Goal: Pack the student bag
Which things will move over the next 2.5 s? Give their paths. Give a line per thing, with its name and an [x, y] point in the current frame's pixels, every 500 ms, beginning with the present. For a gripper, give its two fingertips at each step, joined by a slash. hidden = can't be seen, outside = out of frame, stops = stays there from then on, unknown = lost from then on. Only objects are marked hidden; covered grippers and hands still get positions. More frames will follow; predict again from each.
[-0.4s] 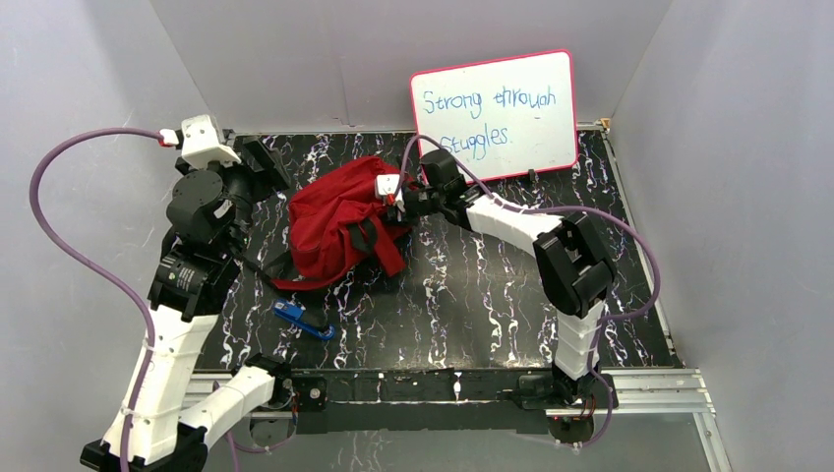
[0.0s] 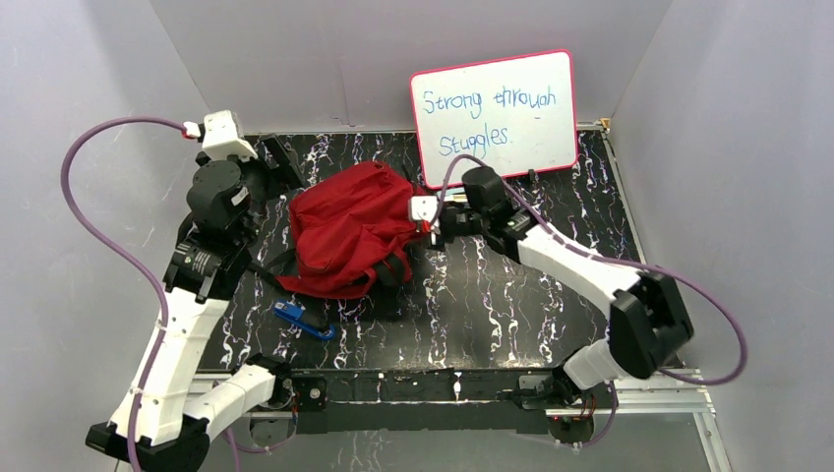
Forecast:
red backpack: [349, 235] [361, 244] [365, 248] stops
left gripper: [301, 185]/[283, 192] [315, 186]/[295, 193] [320, 191]/[302, 197] [324, 196]/[306, 201] [322, 206]/[302, 212] [310, 219]/[291, 226]
right gripper: [417, 229]/[421, 240] [403, 223]/[400, 236] [410, 257]/[411, 271] [419, 274]/[429, 291] [453, 259]/[473, 261] [495, 236]/[516, 244]

